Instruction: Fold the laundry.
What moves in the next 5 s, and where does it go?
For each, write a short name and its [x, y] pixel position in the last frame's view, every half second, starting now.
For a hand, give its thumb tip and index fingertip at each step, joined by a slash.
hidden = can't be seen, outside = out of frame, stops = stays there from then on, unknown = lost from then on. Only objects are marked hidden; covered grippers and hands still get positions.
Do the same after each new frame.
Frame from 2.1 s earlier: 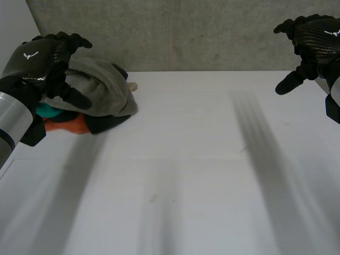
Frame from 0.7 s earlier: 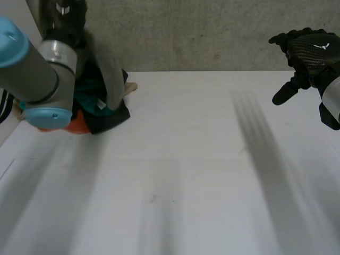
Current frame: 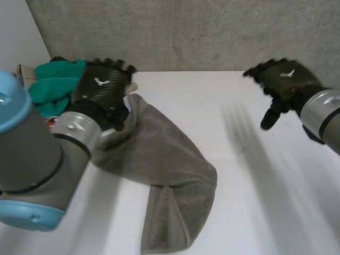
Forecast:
gray towel: [162, 164] [163, 158] [163, 153] [172, 136] [180, 118] [191, 116] [210, 76] [202, 83] [205, 143] [215, 126] [213, 79]
left robot hand: [120, 127]/[134, 70] [110, 129]/[120, 91] [100, 130]/[106, 112] [111, 82]/[117, 68] [122, 34]/[127, 24] [98, 46]/[102, 33] outside outside [98, 141]/[105, 126] [90, 98]/[98, 84] [82, 59]/[87, 45]
right robot hand: [264, 126]/[245, 74] [237, 140]/[221, 100] [210, 153]/[197, 126] [229, 155]/[221, 134] [248, 158]/[244, 141] [294, 125]/[292, 106] outside outside [306, 143]/[291, 127] [318, 163]/[299, 146] outside

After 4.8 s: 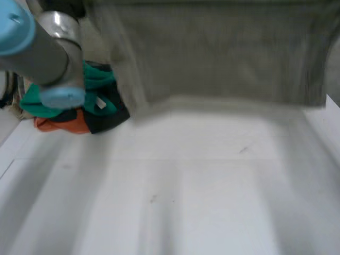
gray towel: [218, 53] [206, 119] [205, 156] [217, 153] [229, 154] [240, 154] [228, 152] [206, 154] [193, 156] [183, 156] [180, 158]
left robot hand: [84, 12]/[86, 0] [78, 130]/[87, 114] [90, 174]/[101, 157] [113, 134]/[121, 116] [110, 135]/[121, 105] [106, 137]/[121, 95] [103, 138]/[119, 88] [118, 133]/[135, 82] [126, 132]/[145, 80] [146, 127]/[163, 72] [169, 128]/[191, 70]
right robot hand: outside outside [321, 170]/[301, 152] [310, 149]/[295, 134] outside outside [205, 142]/[189, 126] [225, 157]/[203, 124] [214, 159]/[195, 128] [202, 147]/[188, 107] [207, 156]/[194, 105]

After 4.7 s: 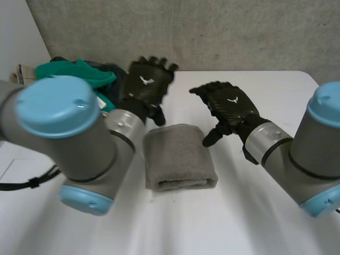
gray towel: [180, 158] [180, 158] [180, 158] [207, 138] [276, 109] [314, 108] stops
green towel: [70, 89] [70, 89] [70, 89] [70, 89] [70, 89] [70, 89] [71, 89] [87, 99] [122, 125] [156, 151] [177, 158]
left robot hand: [161, 123]/[176, 66] [174, 130]/[201, 73] [187, 138]/[227, 80] [191, 145]/[235, 88] [192, 146]/[237, 88] [155, 114]/[182, 59] [86, 72]/[89, 34] [73, 90]/[79, 71] [90, 113]/[103, 88] [107, 137]/[127, 105] [114, 148]/[130, 126]
right robot hand: [205, 143]/[191, 91] [208, 164]/[196, 115] [211, 185]/[201, 140] [227, 152]/[225, 130] [295, 116]/[299, 102] [327, 103]/[332, 75] [298, 104]/[291, 53] [256, 156]/[234, 105] [233, 189]/[207, 138] [209, 221]/[179, 171] [220, 189]/[202, 162]

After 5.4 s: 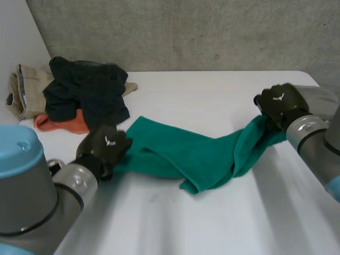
green towel: [194, 153] [173, 25] [194, 164] [190, 164] [187, 165] [189, 157] [192, 149] [194, 141] [204, 74] [208, 53] [204, 98]
left robot hand: [112, 171]/[129, 147] [90, 25]/[95, 8] [133, 215]/[158, 176] [129, 215]/[147, 179] [125, 215]/[136, 182] [127, 182]/[137, 154] [129, 150]/[138, 126] [131, 118]/[139, 98] outside outside outside
right robot hand: [269, 123]/[257, 102] [304, 4]/[297, 0] [279, 117]/[270, 96] [243, 159]/[231, 132] [207, 201]/[192, 169] [207, 192]/[193, 161] [206, 182]/[194, 154] [206, 172]/[195, 147] outside outside outside

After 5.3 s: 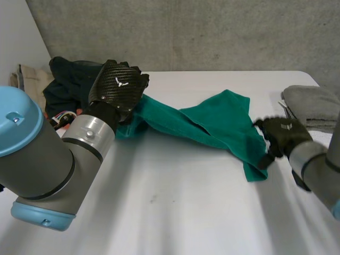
green towel: [202, 125] [198, 122] [189, 122] [205, 77] [196, 99] [190, 116] [185, 132] [183, 138] [183, 138] [183, 144] [192, 152]
left robot hand: [129, 118]/[142, 96] [132, 113]/[146, 90] [99, 122]/[108, 106] [98, 29]/[105, 15] [115, 105]/[121, 87] [105, 144]/[115, 119] [89, 174]/[104, 141] [86, 180]/[101, 153] [90, 170]/[101, 152] [82, 186]/[96, 167] [92, 168]/[108, 143]
right robot hand: [261, 165]/[254, 124] [256, 161]/[252, 143] [320, 102]/[307, 86] [328, 43]/[318, 25] [292, 97]/[284, 79] [288, 124]/[278, 106] [292, 145]/[280, 127] [295, 154]/[281, 136] [294, 154]/[280, 136] [307, 167]/[286, 146] [308, 158]/[286, 130]

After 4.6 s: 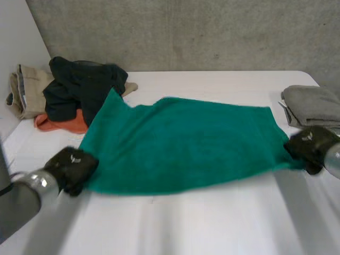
green towel: [183, 146] [194, 153] [204, 161] [206, 162] [241, 168] [221, 164] [195, 171] [189, 170] [186, 179] stops
left robot hand: [80, 190]/[95, 171] [95, 162]/[112, 136] [111, 135]/[129, 100] [110, 144]/[129, 102] [102, 146]/[121, 102] [100, 148]/[119, 100] [107, 151]/[128, 101] [110, 152]/[131, 103] [160, 148]/[174, 91] [157, 154]/[169, 98] [178, 166]/[216, 115]
right robot hand: [311, 170]/[288, 148] [307, 155]/[286, 125] [303, 140]/[284, 102] [309, 186]/[293, 149] outside [238, 140]/[221, 116] [235, 189]/[210, 142] [183, 180]/[168, 159] [210, 169]/[193, 115] [228, 171]/[207, 124] [219, 199]/[192, 154]

